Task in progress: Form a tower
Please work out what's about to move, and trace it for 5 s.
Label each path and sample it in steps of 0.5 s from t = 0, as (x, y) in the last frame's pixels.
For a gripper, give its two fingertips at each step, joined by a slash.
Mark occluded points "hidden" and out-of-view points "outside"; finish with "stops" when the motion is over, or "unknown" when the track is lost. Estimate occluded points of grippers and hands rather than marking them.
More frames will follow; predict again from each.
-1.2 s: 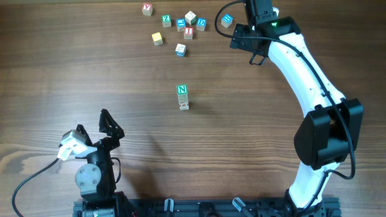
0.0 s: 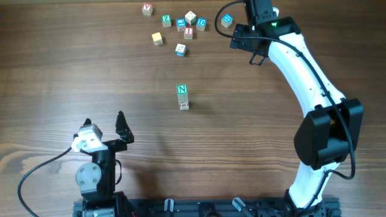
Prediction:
robot's right gripper: (239, 40)/(268, 47) (239, 39)/(268, 46) (287, 11)/(326, 25) outside/(301, 10) (284, 93)/(309, 101) (286, 105)/(311, 110) (285, 106)/(309, 112) (281, 109)/(315, 109) (266, 114)/(299, 107) stops

